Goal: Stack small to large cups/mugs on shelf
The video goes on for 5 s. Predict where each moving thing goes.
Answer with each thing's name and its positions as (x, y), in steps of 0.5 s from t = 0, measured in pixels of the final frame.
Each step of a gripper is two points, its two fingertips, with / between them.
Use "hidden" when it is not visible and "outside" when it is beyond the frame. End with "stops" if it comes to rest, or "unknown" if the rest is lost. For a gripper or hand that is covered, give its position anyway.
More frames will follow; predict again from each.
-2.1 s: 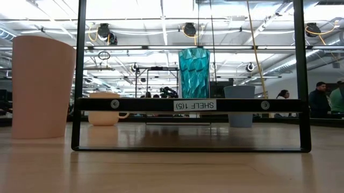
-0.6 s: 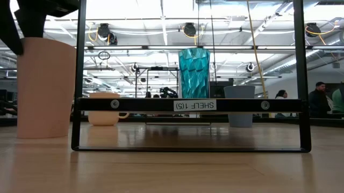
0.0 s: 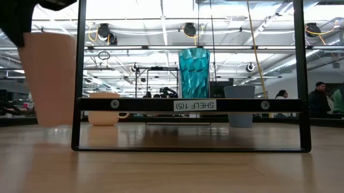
tall peach plastic cup: (52, 80) (86, 26) (125, 8) (149, 21) (152, 19) (158, 14) (163, 9) (164, 13) (170, 16) (175, 28) (188, 33)
robot's left gripper: (23, 45)/(22, 45) outside outside outside outside outside outside outside outside outside outside
robot's right gripper: outside outside outside (204, 8)/(204, 8) (184, 22)/(185, 24) (182, 15)/(183, 26) (178, 15)/(178, 29) (176, 23)/(176, 34) (179, 29)/(178, 38) (186, 43)/(185, 51) (195, 49)/(193, 56)

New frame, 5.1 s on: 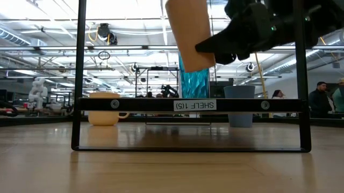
tall peach plastic cup: (191, 33) (200, 43) (200, 50) (199, 62) (200, 72) (203, 73) stops
robot's left gripper: outside (159, 6)/(156, 8) (163, 9)/(161, 11) (164, 8)/(163, 10) (165, 7)/(163, 9) (165, 7)/(163, 9) (164, 8)/(163, 10) (164, 8)/(162, 10) (164, 8)/(162, 10) stops
robot's right gripper: (199, 50)/(196, 57) (206, 61)/(204, 66) (209, 71)/(207, 74) (204, 80)/(203, 82) (203, 88)/(203, 90) (203, 89)/(203, 91) (203, 86)/(203, 89) (209, 78)/(208, 83) (219, 75)/(216, 81) (234, 82)/(232, 87) (222, 85)/(222, 86)

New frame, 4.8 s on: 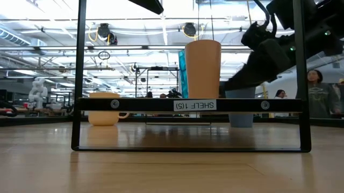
robot's left gripper: (162, 11)/(160, 12) (163, 9)/(161, 11) (164, 8)/(162, 9) (166, 5)/(165, 6) (161, 12)/(158, 13) (153, 36)/(151, 37) (163, 51)/(163, 51) (165, 64)/(165, 64) (170, 65)/(170, 65) (180, 80)/(180, 80) (183, 76)/(183, 76)
robot's right gripper: (227, 84)/(226, 86) (218, 88)/(219, 88) (214, 83)/(215, 83) (211, 86)/(211, 86) (210, 87)/(210, 86) (217, 81)/(217, 82) (239, 63)/(237, 64) (243, 54)/(241, 56) stops

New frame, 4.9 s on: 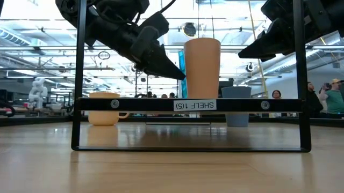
robot's left gripper: (183, 76)/(183, 76) (173, 45)/(173, 45) (159, 32)/(159, 32) (151, 26)/(151, 25) (148, 22)/(148, 22) (145, 23)/(145, 22) (137, 19)/(137, 19) (133, 19)/(133, 18) (132, 18)/(131, 17) (125, 21)/(125, 21) (126, 22)/(125, 22)
robot's right gripper: (242, 52)/(240, 53) (243, 54)/(241, 56) (246, 39)/(244, 42) (255, 38)/(254, 41) (252, 27)/(252, 30) (254, 40)/(254, 43) (252, 30)/(252, 33) (252, 28)/(251, 33) (247, 48)/(245, 51) (244, 56)/(242, 58) (243, 56)/(241, 58)

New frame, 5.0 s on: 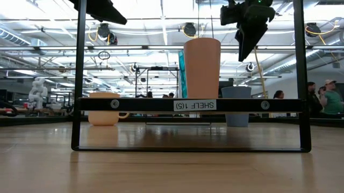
robot's left gripper: (126, 22)/(125, 22) (125, 24)/(124, 24) (124, 25)/(123, 25) (124, 25)/(123, 25) (118, 34)/(117, 33) (118, 34)/(117, 33) (118, 34)/(117, 33) (111, 31)/(110, 31) (78, 31)/(77, 31) (54, 28)/(52, 27) (45, 37)/(43, 36)
robot's right gripper: (243, 56)/(241, 58) (243, 56)/(241, 58) (243, 56)/(241, 58) (243, 56)/(240, 58) (245, 55)/(242, 57) (257, 44)/(253, 49) (282, 29)/(275, 39) (290, 15)/(282, 25) outside (283, 3)/(273, 15) outside

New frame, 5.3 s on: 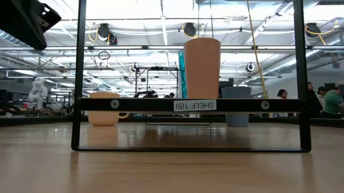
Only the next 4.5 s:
robot's left gripper: (43, 48)/(41, 47) (56, 40)/(54, 39) (55, 41)/(53, 41) (41, 38)/(39, 37) (39, 36)/(36, 35) (53, 40)/(50, 39) (48, 41)/(45, 40) stops
robot's right gripper: outside outside outside outside outside (268, 55)/(266, 58) (250, 66)/(247, 67) (238, 68)/(235, 68) (239, 79)/(235, 78) (238, 85)/(235, 84)

